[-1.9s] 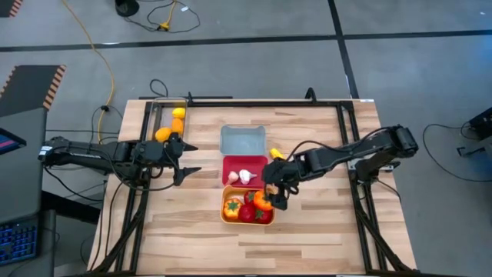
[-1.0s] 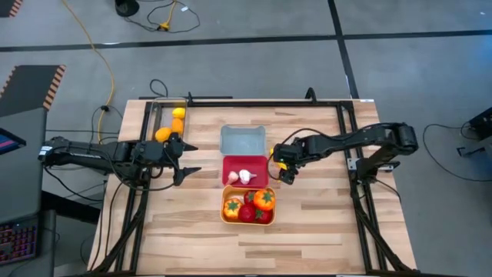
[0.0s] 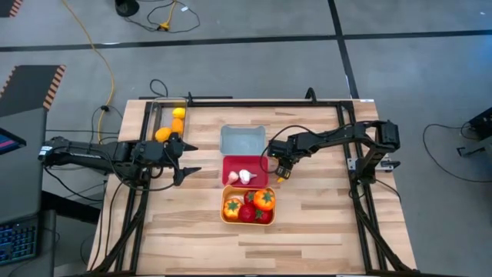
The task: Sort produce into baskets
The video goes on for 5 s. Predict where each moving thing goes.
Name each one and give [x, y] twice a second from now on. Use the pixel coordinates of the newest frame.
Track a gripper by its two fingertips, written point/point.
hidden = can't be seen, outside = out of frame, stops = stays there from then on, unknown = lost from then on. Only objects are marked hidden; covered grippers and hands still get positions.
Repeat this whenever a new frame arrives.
robot's left gripper: [198, 149]/[201, 168] [198, 149]/[201, 168] [198, 149]/[201, 167] [198, 149]/[201, 167] [190, 148]/[192, 166] [188, 148]/[189, 166] [188, 149]/[190, 167] [192, 151]/[192, 170] stops
robot's right gripper: [283, 163]/[286, 157] [288, 161]/[291, 155] [269, 145]/[272, 140] [253, 145]/[256, 139] [251, 145]/[256, 136] [273, 155]/[276, 144] [284, 173]/[285, 162] [286, 182]/[286, 172] [287, 181]/[287, 172] [288, 178]/[288, 177] [287, 164]/[287, 162]

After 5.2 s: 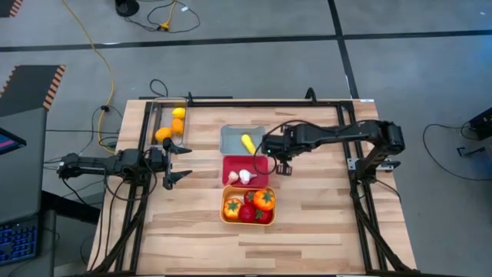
robot's right gripper: [281, 153]/[282, 151] [259, 136]/[259, 134] [256, 135]/[259, 129] [267, 138]/[268, 134] [292, 137]/[292, 137] [301, 146]/[301, 144] [306, 149]/[306, 147] [308, 148]/[308, 147] stops

